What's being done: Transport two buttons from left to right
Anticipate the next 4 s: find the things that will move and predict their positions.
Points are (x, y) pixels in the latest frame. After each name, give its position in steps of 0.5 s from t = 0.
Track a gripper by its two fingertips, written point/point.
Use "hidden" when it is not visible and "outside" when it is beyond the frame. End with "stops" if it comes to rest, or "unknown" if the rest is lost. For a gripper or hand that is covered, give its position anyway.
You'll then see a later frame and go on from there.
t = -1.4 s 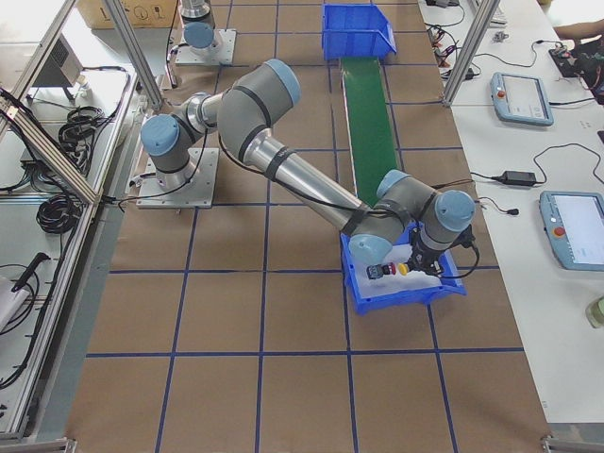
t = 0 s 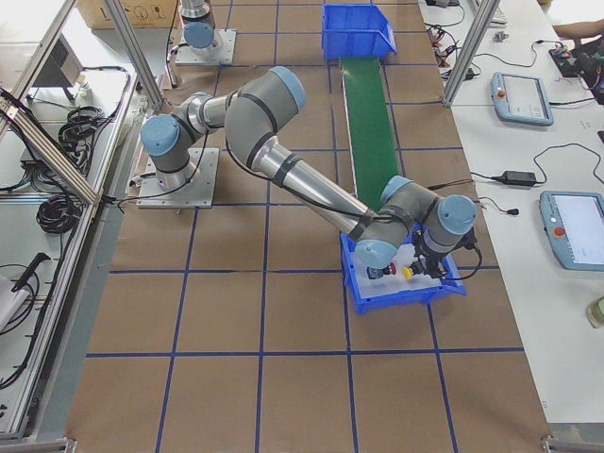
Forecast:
robot's right gripper: (419, 257)/(428, 272) (422, 245)/(433, 264) (430, 187)/(444, 208) (423, 118)/(435, 138) (388, 79)/(395, 98) (340, 76)/(345, 97) (323, 71)/(326, 90) (319, 64)/(320, 83) (319, 62)/(319, 82)

